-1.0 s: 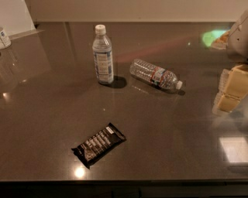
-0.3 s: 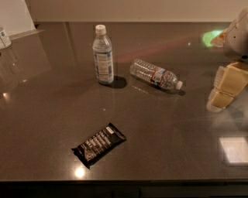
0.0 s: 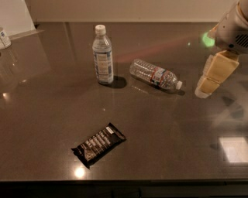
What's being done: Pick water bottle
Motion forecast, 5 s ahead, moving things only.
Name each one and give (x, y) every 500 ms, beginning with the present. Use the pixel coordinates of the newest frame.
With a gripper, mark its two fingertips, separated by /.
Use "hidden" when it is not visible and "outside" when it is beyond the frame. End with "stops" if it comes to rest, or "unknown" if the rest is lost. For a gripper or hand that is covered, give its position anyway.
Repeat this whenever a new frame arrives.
clear water bottle with red-trimmed label: (155, 75) (155, 75) (155, 75) (155, 75) (155, 75) (155, 75) (155, 75) (156, 74) (160, 72) (170, 63) (177, 51)
robot gripper: (200, 95)/(208, 36) (185, 82)/(200, 33) (169, 73)/(187, 34) (157, 76)/(175, 42) (150, 79)/(167, 49) (146, 83)/(162, 55) (144, 85)/(159, 60) (148, 83)/(157, 66) (153, 79)/(160, 65) (163, 70)/(170, 57) (171, 60)/(177, 46)

